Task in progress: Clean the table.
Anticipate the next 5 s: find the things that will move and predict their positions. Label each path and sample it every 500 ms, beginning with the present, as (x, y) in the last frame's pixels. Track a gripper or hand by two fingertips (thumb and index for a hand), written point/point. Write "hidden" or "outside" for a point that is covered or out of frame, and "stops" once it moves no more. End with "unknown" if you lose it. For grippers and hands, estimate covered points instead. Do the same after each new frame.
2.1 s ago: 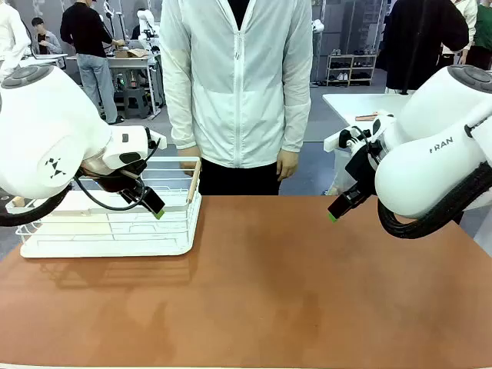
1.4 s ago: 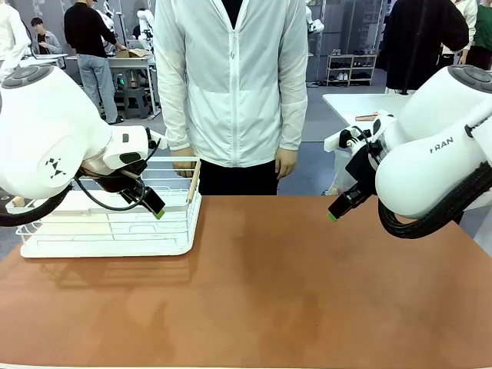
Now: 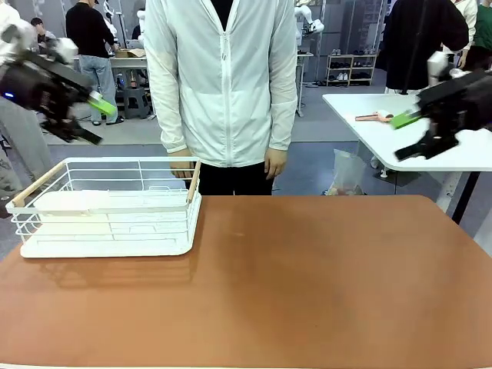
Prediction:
pink lint roller: (376, 117) (376, 117) (376, 117) (376, 117) (376, 117) (379, 111) (385, 102) (342, 97) (288, 92) (293, 118) (344, 141)
hand on the left: (191, 171)/(188, 179) (191, 171)/(189, 179) (193, 171)/(190, 180) (209, 176)/(206, 184) (225, 182)/(221, 189) (251, 177)/(246, 183) (283, 165)/(277, 172) (279, 138)/(274, 145) (266, 107)/(263, 116) (238, 141)/(232, 146) (214, 175)/(210, 181)
hand on the right: (266, 171)/(268, 179) (267, 171)/(268, 179) (267, 171)/(268, 179) (299, 147)/(302, 152) (331, 122)/(336, 125) (356, 108)/(359, 111) (378, 100)/(374, 105) (339, 99)/(335, 105) (285, 99)/(282, 106) (295, 116)/(290, 126) (349, 132)/(341, 146)
robot's left gripper: (117, 119)/(105, 145) (8, 98)/(5, 136) outside outside stops
robot's right gripper: (394, 157)/(390, 128) outside outside outside stops

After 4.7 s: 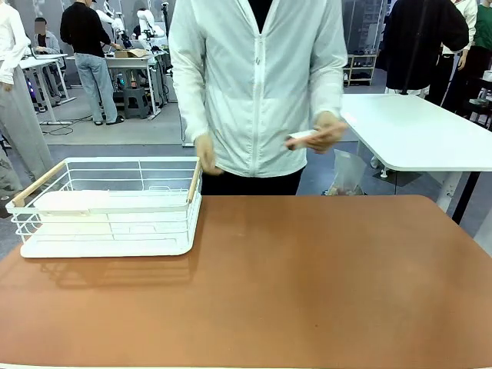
pink lint roller: (311, 137) (366, 145) (366, 143) (367, 142) (366, 140) (366, 137) (367, 137) (368, 138) stops
hand on the left: (222, 171)/(214, 175) (209, 177)/(208, 185) (207, 179)/(205, 187) (205, 180)/(203, 189) (204, 182)/(201, 191) stops
hand on the right: (317, 128)/(309, 140) (370, 135)/(363, 150) (370, 133)/(363, 149) (370, 132)/(362, 148) (369, 129)/(361, 146) (367, 127)/(360, 143) (369, 126)/(364, 143) (369, 127)/(364, 144) stops
robot's right gripper: outside outside outside outside outside/(490, 82) (448, 136)/(437, 90) (419, 143)/(408, 98) (407, 150)/(394, 106) (402, 154)/(389, 112) (396, 153)/(384, 111) (385, 140)/(381, 128)

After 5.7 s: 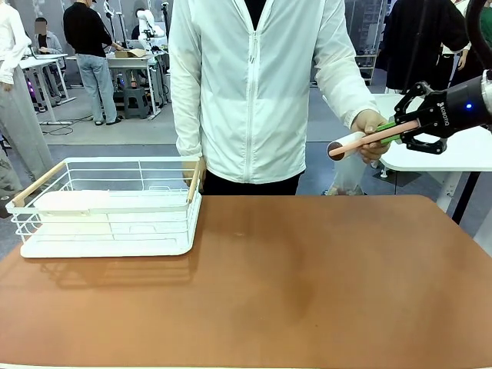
white wire dish rack: (108, 208) (108, 208) (108, 208) (108, 208) (136, 179) (164, 150) (218, 125) (258, 134) (262, 132) (246, 125) (236, 119)
pink lint roller: (368, 141) (368, 142) (368, 142) (368, 142) (368, 142) (368, 142) (368, 142) (368, 142) (368, 142) (355, 143) (322, 144)
hand on the left: (202, 182)/(199, 191) (202, 182)/(199, 191) (198, 182)/(194, 191) (135, 181)/(131, 190) (135, 150)/(130, 161) (136, 119)/(130, 133) (162, 92)/(152, 115) (194, 107)/(187, 127) (198, 106)/(193, 125) (186, 101)/(181, 119) (182, 96)/(176, 113)
hand on the right: (369, 131)/(364, 147) (367, 133)/(366, 149) (294, 181)/(289, 187) (253, 184)/(252, 192) (258, 161)/(260, 173) (262, 138)/(269, 154) (293, 116)/(301, 131) (316, 120)/(324, 129) (315, 114)/(322, 126) (297, 107)/(303, 120) (289, 100)/(294, 114)
robot's right gripper: (382, 140)/(379, 131) (382, 141)/(379, 132) (382, 141)/(379, 132) (382, 141)/(379, 132) (382, 141)/(379, 132) (382, 141)/(379, 132) (382, 141)/(379, 132) (382, 141)/(379, 132) (382, 141)/(379, 132) (378, 139)/(375, 130) (345, 133)/(340, 126)

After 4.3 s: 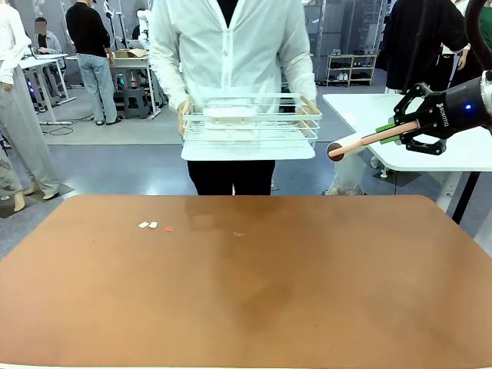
white wire dish rack: (250, 127) (240, 122) (238, 118) (243, 120) stops
pink lint roller: (368, 142) (336, 144) (300, 154) (286, 165) (273, 170) (239, 183) (209, 195) (201, 204) (200, 211) (196, 216) (178, 217)
hand on the left: (188, 103)/(183, 121) (184, 98)/(178, 115) (184, 95)/(179, 111) (189, 95)/(184, 112) stops
hand on the right: (301, 110)/(307, 123) (292, 103)/(298, 116) (291, 98)/(295, 112) (294, 101)/(299, 113) (295, 105)/(300, 114) stops
robot's right gripper: (382, 141)/(379, 132) (365, 130)/(360, 121) (306, 152)/(302, 144) (302, 157)/(298, 150) (300, 163)/(296, 156) (251, 178)/(247, 172) (221, 189)/(216, 184) (214, 199)/(209, 194) (213, 210)/(209, 205) (211, 211)/(206, 206) (193, 211)/(188, 206)

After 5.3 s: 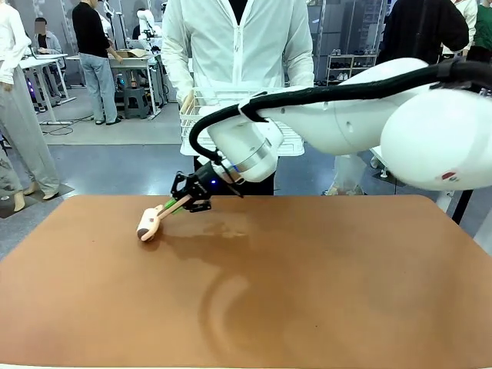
pink lint roller: (158, 219) (130, 226) (152, 209) (174, 193) (215, 180) (287, 172) (352, 172) (382, 181) (386, 184) stops
robot's right gripper: (172, 213)/(167, 209) (143, 220)/(138, 214) (146, 193)/(141, 187) (166, 175)/(160, 169) (229, 173)/(222, 169) (301, 160)/(293, 157) (369, 156)/(361, 156) (397, 169)/(388, 169) stops

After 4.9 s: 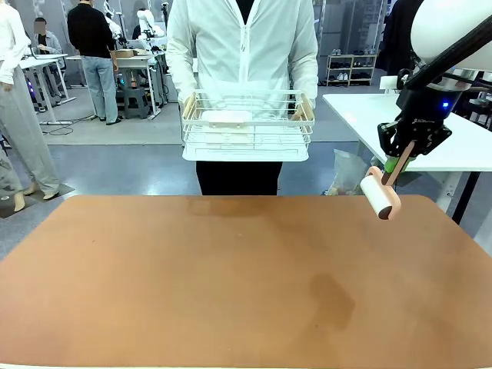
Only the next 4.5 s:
white wire dish rack: (248, 126) (245, 140) (237, 165) (231, 194) (232, 207) stops
hand on the left: (193, 99)/(187, 116) (191, 108)/(185, 126) (176, 128)/(169, 147) (162, 152)/(155, 172) (163, 162)/(156, 181) (168, 163)/(161, 175) (200, 166)/(198, 175) (206, 166)/(204, 177) (190, 163)/(188, 171) (188, 162)/(186, 169)
hand on the right: (295, 116)/(304, 121) (303, 118)/(308, 131) (298, 137)/(304, 149) (296, 158)/(304, 172) (298, 168)/(308, 181) (298, 165)/(304, 174) (299, 166)/(302, 175) (282, 169)/(283, 178) (266, 164)/(268, 173) (265, 162)/(266, 171)
robot's right gripper: (398, 170)/(389, 170) (398, 170)/(389, 170) (398, 170)/(389, 170) (398, 170)/(389, 170) (398, 170)/(389, 170) (398, 170)/(389, 170) (398, 170)/(389, 170) (398, 170)/(389, 170) (399, 169)/(390, 169) (418, 169)/(408, 166)

